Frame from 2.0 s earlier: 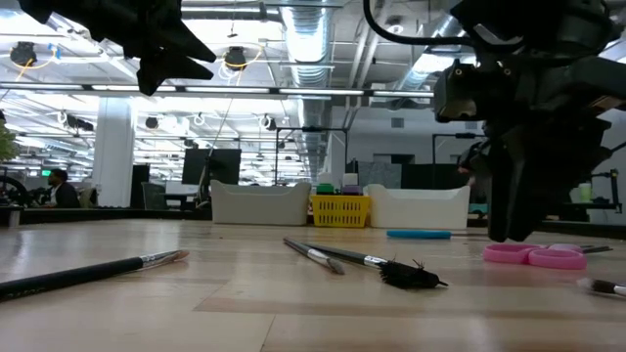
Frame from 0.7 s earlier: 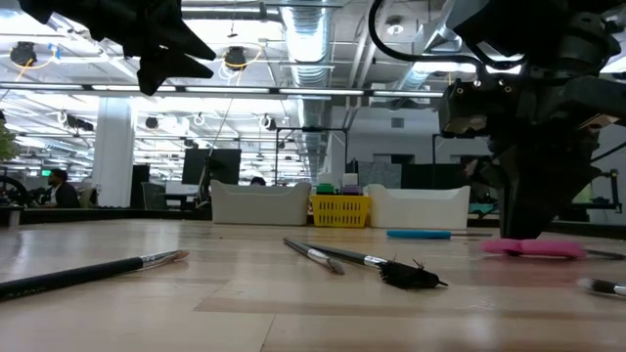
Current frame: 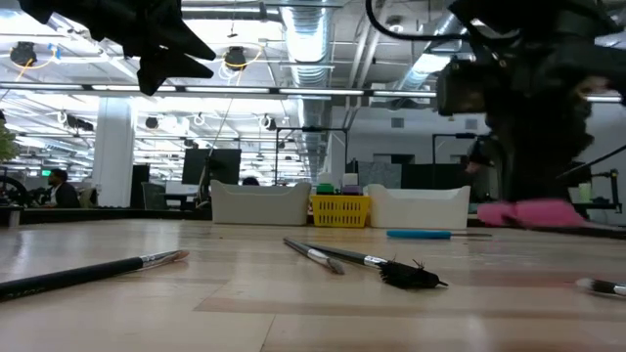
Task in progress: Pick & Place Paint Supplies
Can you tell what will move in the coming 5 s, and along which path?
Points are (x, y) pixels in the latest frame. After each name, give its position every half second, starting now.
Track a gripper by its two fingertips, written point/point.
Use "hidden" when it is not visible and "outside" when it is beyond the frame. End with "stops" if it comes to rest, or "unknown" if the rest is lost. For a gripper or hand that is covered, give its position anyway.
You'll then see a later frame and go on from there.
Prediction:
pink-handled scissors: (544, 215) (468, 165) (387, 126) (330, 105) (318, 93) (305, 82) (295, 73) (291, 78) (287, 82) (279, 104) (264, 123)
robot's left gripper: (213, 74)/(215, 59) (213, 75)/(215, 59) (217, 70)/(219, 54) (253, 70)/(257, 51) (271, 71)/(277, 54) (269, 78)/(278, 60) (271, 74)/(278, 57) (274, 68)/(275, 66) (271, 71)/(271, 70) (266, 91)/(266, 90) (249, 116)/(250, 115)
robot's right gripper: (510, 227)/(510, 227) (446, 175)/(446, 175) (368, 131)/(368, 131) (315, 101)/(315, 101) (299, 84)/(299, 84) (292, 75)/(292, 75) (282, 63)/(282, 63) (281, 62)/(281, 62) (275, 50)/(278, 50) (320, 95)/(323, 98) (352, 130)/(354, 133)

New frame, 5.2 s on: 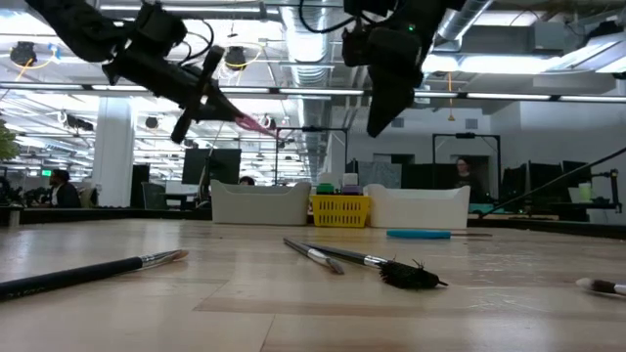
pink-handled scissors: (257, 127) (266, 156) (264, 179) (265, 182) (265, 185) hidden hidden hidden hidden hidden hidden
robot's left gripper: (243, 119)/(243, 118) (250, 147)/(251, 146) (255, 170)/(255, 169) (254, 177)/(255, 176) (254, 177)/(255, 176) (252, 178)/(254, 175) (254, 175)/(257, 170) (256, 170)/(259, 166) (261, 75)/(262, 70) (251, 24)/(251, 20) (236, 42)/(235, 39)
robot's right gripper: (367, 135)/(369, 138) (390, 123)/(392, 127) (392, 119)/(395, 123) (392, 120)/(395, 123) (391, 119)/(394, 123) (391, 119)/(393, 123) (388, 118)/(391, 122) (387, 117)/(390, 121) (387, 122)/(389, 126) (398, 174)/(397, 176) (441, 225)/(439, 225)

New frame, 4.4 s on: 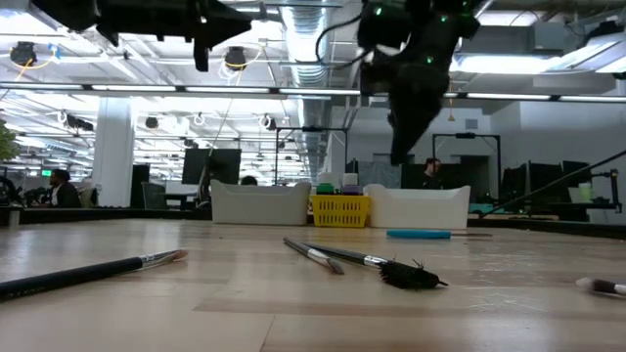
robot's left gripper: (252, 25)/(252, 20) (240, 39)/(239, 36) (236, 52)/(236, 49) stops
robot's right gripper: (391, 161)/(390, 163) (430, 219)/(428, 219) (425, 222)/(421, 222) (423, 226)/(417, 224) (410, 221)/(404, 219) (409, 236)/(403, 234) (411, 236)/(405, 234) (412, 234)/(407, 233) (403, 220)/(399, 218) (407, 227)/(404, 226) (408, 231)/(405, 230)

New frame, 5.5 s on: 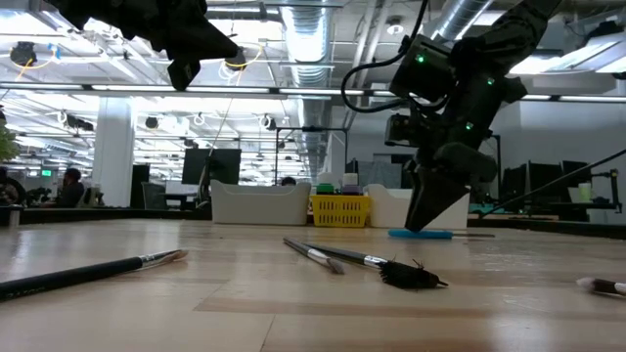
blue-handled scissors: (436, 235) (436, 235) (440, 235) (417, 199) (388, 154) (364, 120) (353, 107) (345, 101) (342, 97) (340, 94) (337, 91)
robot's left gripper: (236, 53)/(236, 51) (236, 53)/(236, 51) (236, 53)/(236, 51) (236, 53)/(236, 50) (238, 57)/(238, 54) (283, 97)/(288, 79) (306, 103)/(313, 83) (307, 95)/(313, 75) (311, 89)/(315, 73) (319, 80)/(319, 78) (317, 86)/(320, 78)
robot's right gripper: (410, 232)/(407, 231) (418, 243)/(415, 242) (428, 248)/(425, 247) (433, 236)/(433, 236) (374, 159)/(374, 159) (339, 109)/(339, 109) (332, 102)/(332, 102) (323, 93)/(323, 93) (320, 89)/(320, 89) stops

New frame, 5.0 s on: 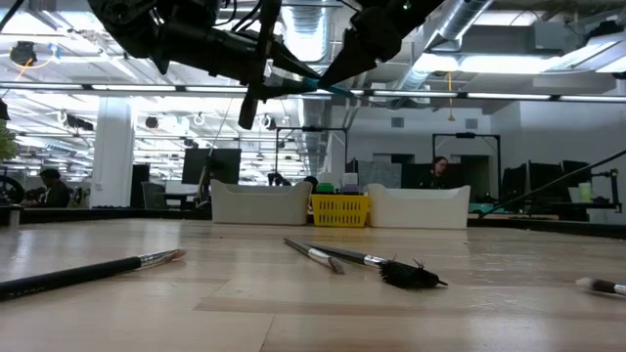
blue-handled scissors: (337, 91) (339, 95) (340, 99) (322, 127) (250, 133) (236, 160) (240, 175) (242, 179) (243, 180) hidden hidden
robot's left gripper: (317, 86)/(320, 78) (316, 89)/(320, 78) (317, 87)/(317, 85) (302, 112)/(303, 111) (242, 122)/(243, 122) (216, 151)/(217, 150) (225, 166)/(225, 165) (231, 171)/(231, 170) (230, 171)/(231, 170) (231, 166)/(235, 159) (245, 147)/(248, 139)
robot's right gripper: (318, 87)/(318, 87) (319, 87)/(319, 87) (315, 83)/(315, 83) (330, 98)/(330, 99) (349, 116)/(349, 118) (349, 121)/(350, 122) stops

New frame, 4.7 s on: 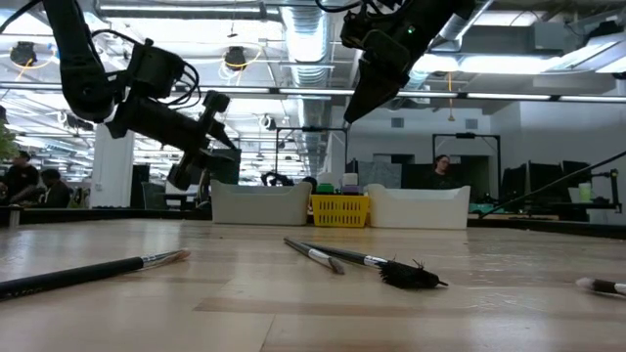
white-tipped paintbrush: (606, 286) (606, 286) (606, 286) (606, 286) (606, 286) (606, 286) (606, 286) (606, 286) hidden (558, 167) (425, 13)
robot's left gripper: (234, 158)/(238, 150) (251, 133)/(253, 124) (256, 66)/(256, 55) (257, 51)/(255, 38) (254, 46)/(253, 32) (249, 41)/(249, 26) (249, 33)/(248, 17) (249, 31)/(248, 15) (249, 29)/(247, 13) (248, 26)/(246, 10) (239, 3)/outside
robot's right gripper: (345, 120)/(346, 122) (345, 121)/(347, 123) (356, 125)/(359, 128) (434, 134)/(440, 139) (506, 137)/(515, 145) (609, 226)/outside (589, 288)/(621, 296) (612, 307)/outside (609, 312)/(612, 312) (469, 169)/(469, 170) (372, 9)/(372, 9)

